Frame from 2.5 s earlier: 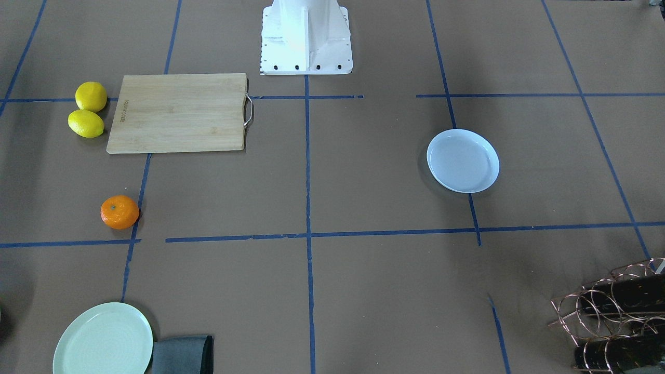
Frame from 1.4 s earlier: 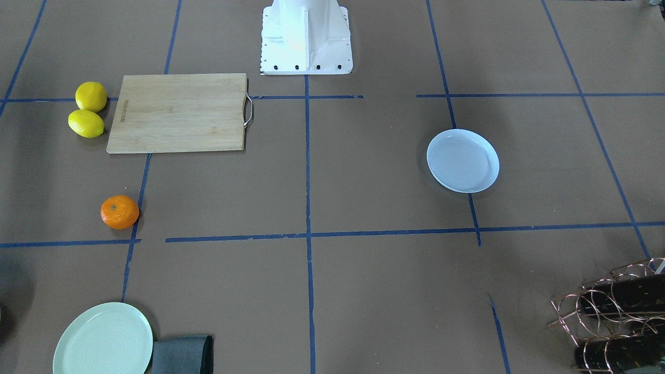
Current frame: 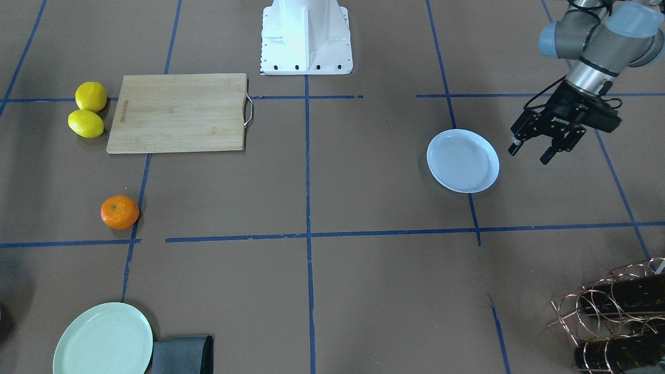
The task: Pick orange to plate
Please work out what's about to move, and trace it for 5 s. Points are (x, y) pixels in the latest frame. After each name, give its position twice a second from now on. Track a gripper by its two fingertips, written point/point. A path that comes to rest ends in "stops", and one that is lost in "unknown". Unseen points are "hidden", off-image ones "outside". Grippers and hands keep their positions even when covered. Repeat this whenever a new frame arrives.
pale blue plate: (462, 161) (462, 161) (462, 161) (451, 163) (424, 173) (366, 200) (329, 208) (315, 206) (310, 202) (306, 198) (306, 198)
robot's left gripper: (542, 163)/(511, 154) (509, 168)/(494, 166) (501, 166)/(487, 165) (492, 166)/(492, 166) (467, 170)/(466, 170) (406, 201)/(405, 201) (364, 212)/(363, 212) (348, 206)/(347, 206) (343, 200)/(341, 200) (379, 197)/(347, 189) (515, 204)/(470, 186)

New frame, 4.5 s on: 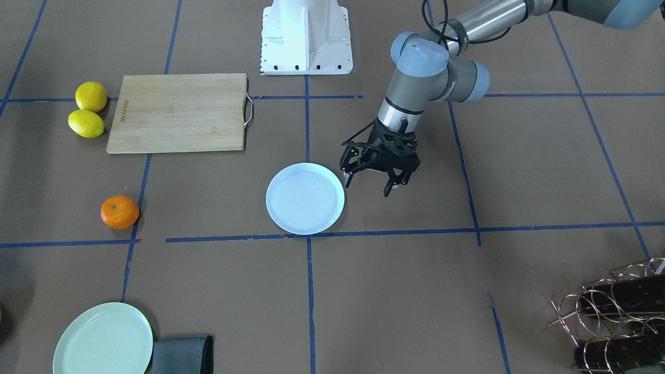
orange: (120, 212) (120, 212) (120, 212) (120, 212) (120, 212) (120, 212) (120, 212) (120, 212) (124, 213) (152, 213) (229, 208)
robot's left gripper: (379, 197)/(347, 189) (515, 204)/(470, 186) outside/(662, 177) outside outside stops
robot's right gripper: outside outside outside outside outside (77, 179)/(29, 193) (127, 200)/(85, 212) (136, 205)/(95, 216) (141, 208)/(101, 219) (157, 215)/(124, 225) (238, 210)/(205, 217)

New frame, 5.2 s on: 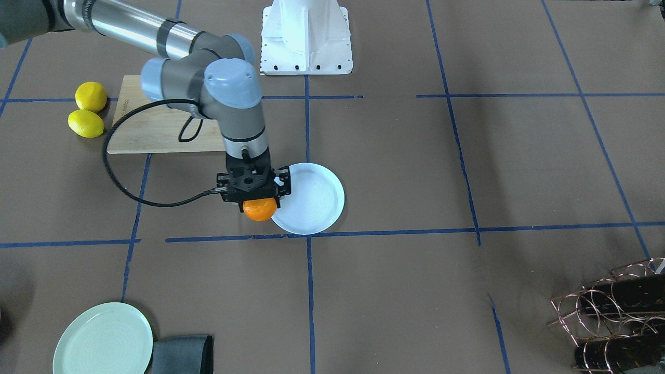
orange: (260, 206) (291, 201) (304, 199) stops
robot's right gripper: (277, 207)/(244, 211) (318, 205)/(288, 206) (320, 202)/(290, 203) (327, 200)/(290, 201) (284, 201)/(240, 206) (115, 196)/(58, 213) outside outside outside stops

